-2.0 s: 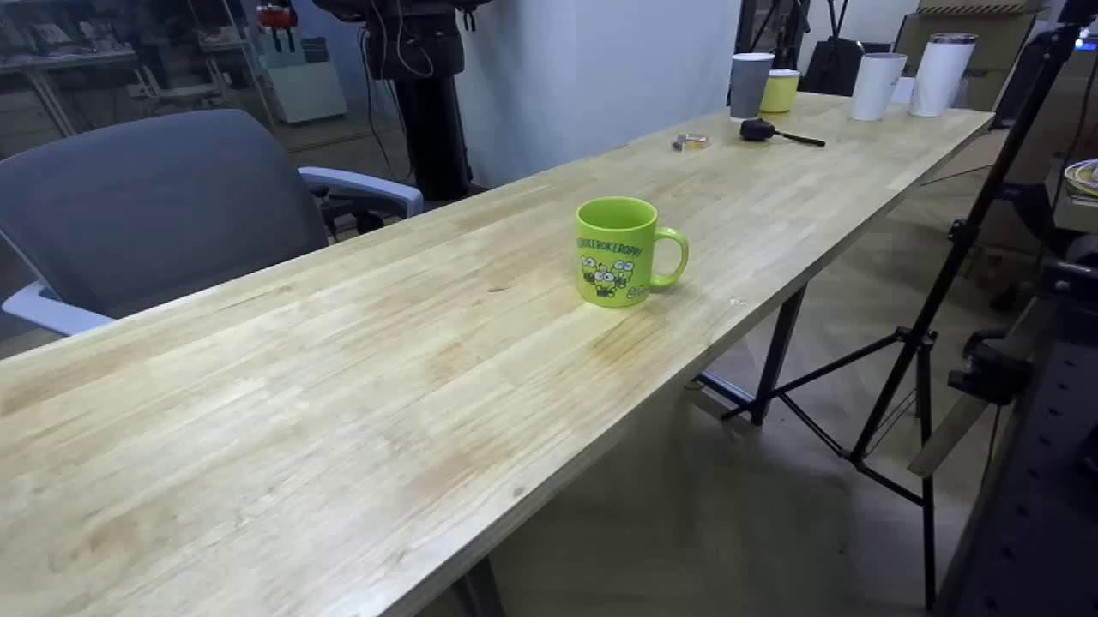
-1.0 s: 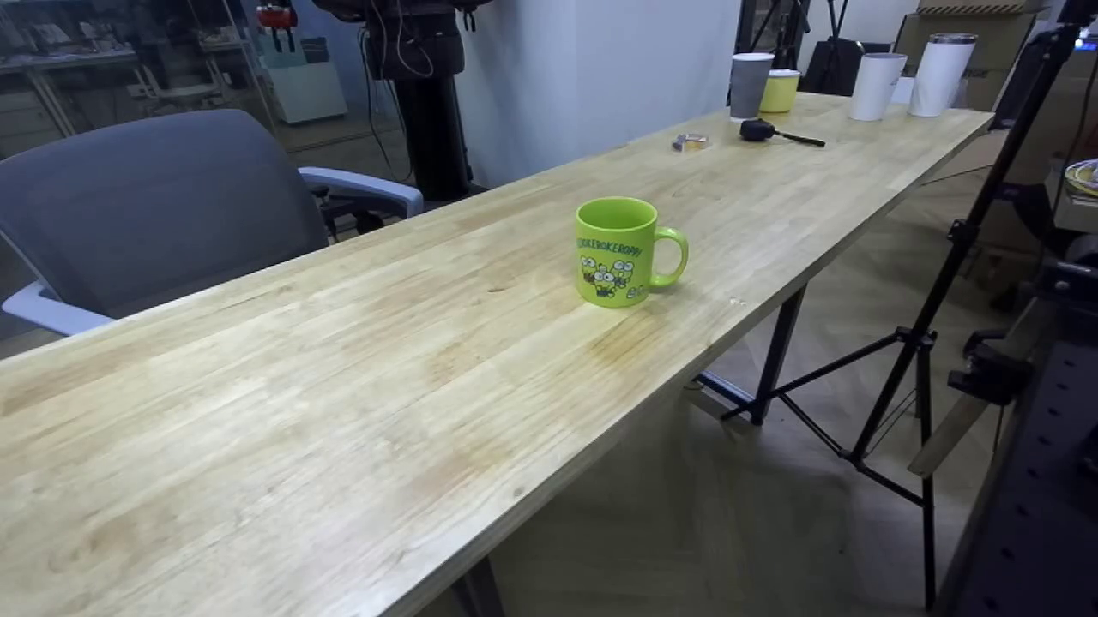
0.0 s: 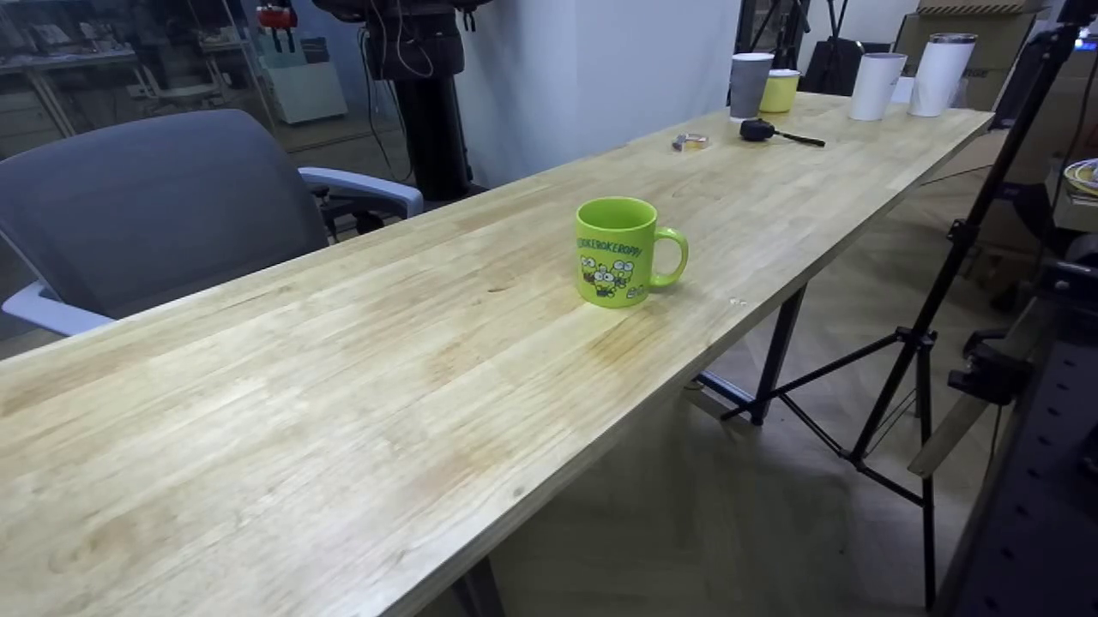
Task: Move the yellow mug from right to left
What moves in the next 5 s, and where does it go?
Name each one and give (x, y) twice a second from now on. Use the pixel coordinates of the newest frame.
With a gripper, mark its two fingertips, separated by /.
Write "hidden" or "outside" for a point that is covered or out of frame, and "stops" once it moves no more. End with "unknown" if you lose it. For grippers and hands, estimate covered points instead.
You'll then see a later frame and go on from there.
gripper: outside outside outside outside outside outside outside (672, 64)/(596, 75) (627, 107)/(551, 122) (599, 139)/(521, 159) (607, 162)/(527, 184)

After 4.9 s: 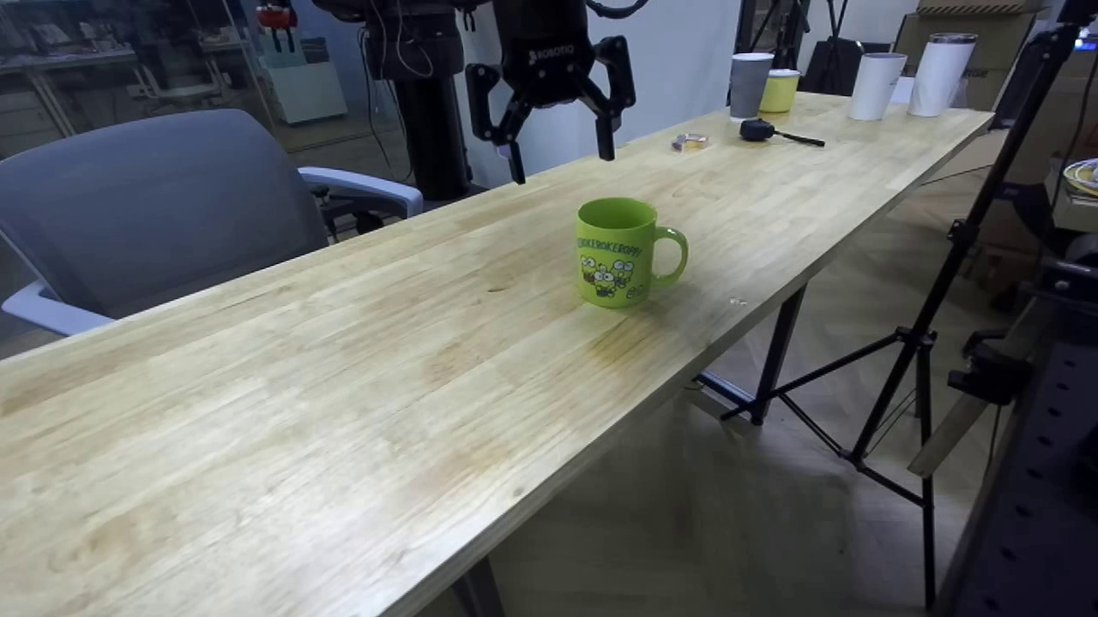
gripper: (604, 159)/(525, 181) (619, 180)/(539, 201) (621, 181)/(541, 195) (625, 181)/(546, 192) (642, 196)/(565, 208) (642, 196)/(565, 208) (642, 196)/(565, 208) (637, 223)/(561, 240) (620, 274)/(573, 292) (611, 289)/(602, 293) (584, 264)/(577, 266)

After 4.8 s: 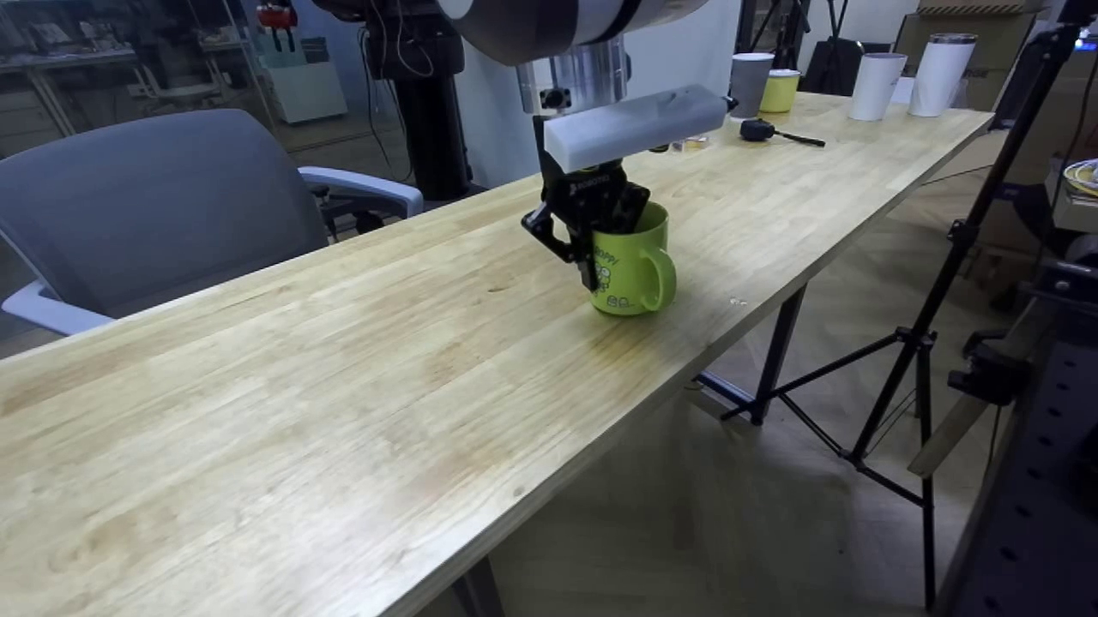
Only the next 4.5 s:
yellow-green cartoon mug: (630, 259) (592, 216) (549, 212) (487, 261) (425, 310) (413, 331) (409, 333) (404, 320) (405, 308) (407, 305)
gripper: (600, 282)/(593, 284) (561, 234)/(555, 236) (520, 230)/(513, 232) (449, 272)/(441, 275) (390, 340)/(381, 344) (382, 370)/(374, 375) (407, 348)/(369, 371) (418, 292)/(338, 334) (412, 247)/(326, 287) (384, 175)/(291, 207)

